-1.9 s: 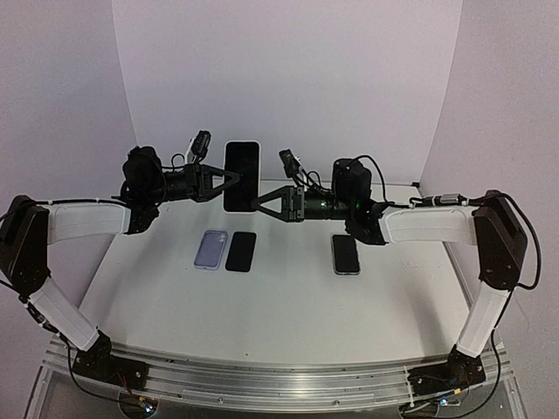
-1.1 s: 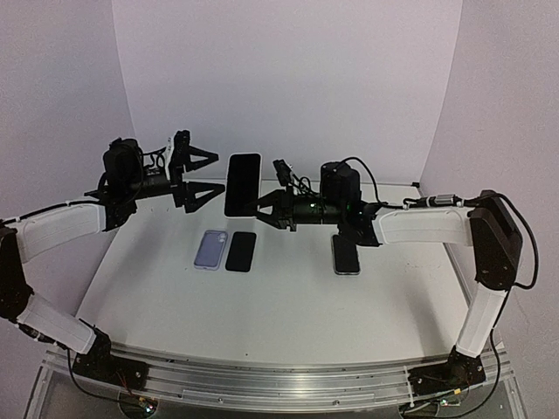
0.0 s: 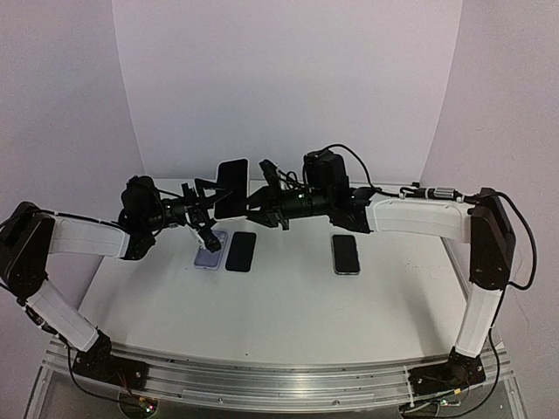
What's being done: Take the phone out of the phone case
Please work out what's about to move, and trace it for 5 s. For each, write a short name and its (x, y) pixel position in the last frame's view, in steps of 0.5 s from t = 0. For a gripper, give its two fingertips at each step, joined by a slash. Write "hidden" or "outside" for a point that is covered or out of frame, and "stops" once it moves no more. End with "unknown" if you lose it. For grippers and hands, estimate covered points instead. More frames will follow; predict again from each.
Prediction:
black phone: (231, 189) (229, 200) (227, 211) (227, 213) (228, 208) (234, 197) (233, 203) (226, 199) (220, 195) (219, 187) (219, 190)
pink phone case: (231, 189) (229, 201) (227, 213) (227, 212) (228, 207) (234, 197) (233, 203) (226, 200) (220, 197) (219, 189) (219, 192)
robot's left gripper: (231, 189)/(232, 205) (231, 208)/(231, 210) (228, 210)/(228, 213) (229, 208)/(229, 211) (230, 208)/(230, 212) (236, 196)/(237, 198) (234, 200)/(235, 202) (226, 204)/(227, 207) (222, 196)/(222, 199) (221, 190)/(222, 192) (221, 184)/(221, 186)
robot's right gripper: (236, 210)/(237, 212) (242, 209)/(253, 216) (242, 230)/(251, 203) (240, 213)/(244, 204) (243, 210)/(245, 204) (250, 185)/(253, 180) (247, 188)/(250, 185) (237, 211)/(243, 205) (232, 208)/(239, 209) (225, 200)/(230, 205) (228, 199)/(229, 200)

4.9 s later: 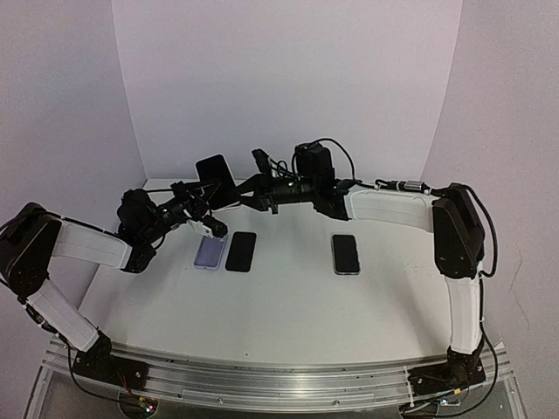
black phone: (218, 182) (223, 213) (236, 235) (268, 221) (269, 149) (239, 108) (231, 92) (239, 104) (265, 155) (290, 209) (305, 241)
pink phone case: (218, 183) (224, 215) (237, 237) (269, 222) (270, 151) (240, 109) (231, 94) (235, 101) (240, 161) (262, 270) (291, 321)
robot's left gripper: (221, 185)/(221, 187) (240, 214)/(241, 224) (247, 234)/(242, 261) (241, 188)/(246, 217) (227, 188)/(238, 199) (236, 131)/(245, 142) (236, 128)/(238, 131) (240, 138)/(242, 140) (214, 142)/(214, 142) (214, 166)/(214, 166) (216, 190)/(224, 196)
robot's right gripper: (228, 199)/(228, 200) (235, 228)/(236, 229) (251, 246)/(252, 246) (275, 232)/(277, 233) (274, 166)/(275, 167) (240, 119)/(241, 120) (236, 113)/(237, 114) (244, 125)/(244, 126) (266, 173)/(266, 174) (302, 231)/(303, 232) (306, 255)/(307, 256)

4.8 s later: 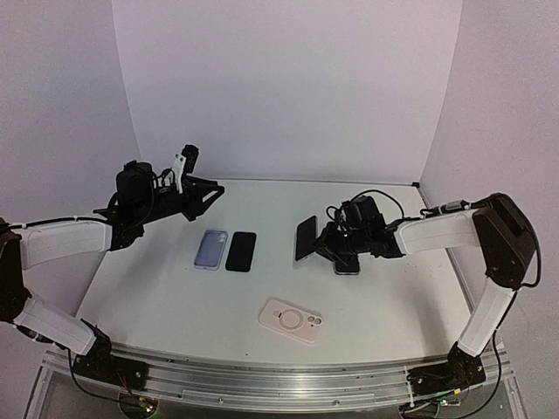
black phone: (306, 238) (304, 247) (302, 255) (301, 254) (297, 253) (287, 255) (281, 256) (280, 256) (280, 256) hidden hidden
robot's left gripper: (216, 185)/(222, 189) (213, 189)/(224, 197) (215, 192)/(225, 202) (224, 204)/(232, 218) (225, 206)/(233, 222) (225, 206)/(233, 222) (239, 240)/(241, 261) (279, 279)/(264, 310) (294, 306)/(278, 334) (295, 305)/(280, 334) (294, 313)/(284, 330)
robot's right gripper: (310, 247)/(312, 248) (303, 254)/(304, 255) (305, 262)/(314, 270) (308, 254)/(322, 260) (298, 245)/(310, 250) (288, 249)/(300, 255) (283, 246)/(295, 252) (296, 224)/(327, 234) (331, 227)/(363, 234) (334, 231)/(366, 238) (336, 234)/(367, 240)

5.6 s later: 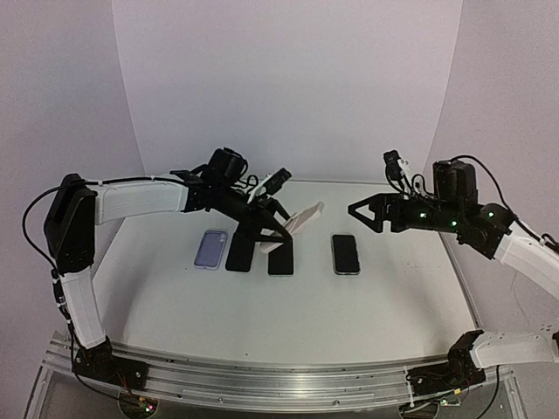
pink phone case: (292, 227) (295, 198) (297, 197) (297, 191) (303, 205) (308, 248) (311, 254) stops
robot's left gripper: (296, 231)/(290, 240) (303, 202)/(290, 208) (304, 199)/(292, 205) (306, 197)/(293, 205) (266, 180)/(278, 202) (235, 191)/(255, 217) stops
robot's right gripper: (349, 209)/(369, 207) (326, 184)/(329, 182) (318, 185)/(317, 183) (311, 180)/(311, 180) (322, 194)/(322, 194) (321, 247)/(321, 247) (328, 246)/(328, 246) (326, 243)/(326, 243) (325, 248)/(326, 248) (317, 229)/(340, 233) (337, 245)/(369, 249)

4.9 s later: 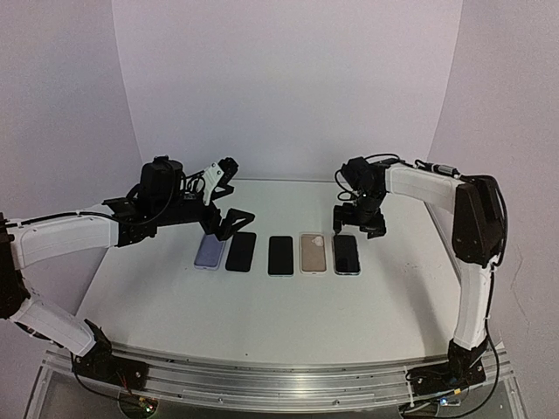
black phone in clear case: (345, 254) (350, 248) (356, 241) (356, 222) (295, 188) (263, 183) (246, 183) (248, 186) (246, 184) (250, 170) (254, 162)
robot's left gripper: (232, 191)/(252, 218) (232, 192)/(252, 219) (233, 192)/(253, 219) (235, 195)/(255, 217) (244, 175)/(265, 182) (252, 167)/(261, 170) (247, 173)/(248, 173) (250, 175)/(250, 176) (249, 171)/(248, 171) (247, 169)/(247, 170) (247, 174)/(247, 174)
robot's right gripper: (337, 233)/(368, 237) (331, 256)/(363, 259) (334, 260)/(358, 261) (344, 231)/(370, 230) (273, 197)/(301, 190) (249, 200)/(276, 187) (265, 206)/(289, 191) (269, 214)/(272, 211) (262, 199)/(262, 199) (260, 190)/(260, 190) (265, 177)/(266, 177)

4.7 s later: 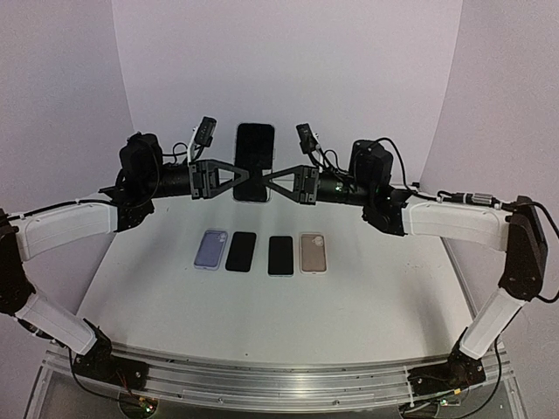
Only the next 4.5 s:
black phone in clear case: (253, 162) (255, 162) (256, 161) (260, 165) (262, 166) (263, 176) (262, 190) (256, 196) (249, 201) (241, 205)
robot's left gripper: (247, 173)/(247, 174) (247, 173)/(247, 174) (247, 174)/(247, 175) (251, 181)/(250, 181) (253, 182)/(253, 183) (248, 178)/(246, 204) (236, 190)/(235, 221) (239, 183)/(241, 202) (244, 196)/(244, 198) (244, 204)/(244, 207)
robot's right gripper: (264, 180)/(265, 180) (264, 178)/(266, 177) (267, 200)/(267, 199) (270, 209)/(270, 208) (266, 201)/(266, 195) (265, 193)/(265, 193) (267, 210)/(268, 211) (249, 218)/(250, 219) (249, 207)/(255, 212) (258, 225)/(266, 196)

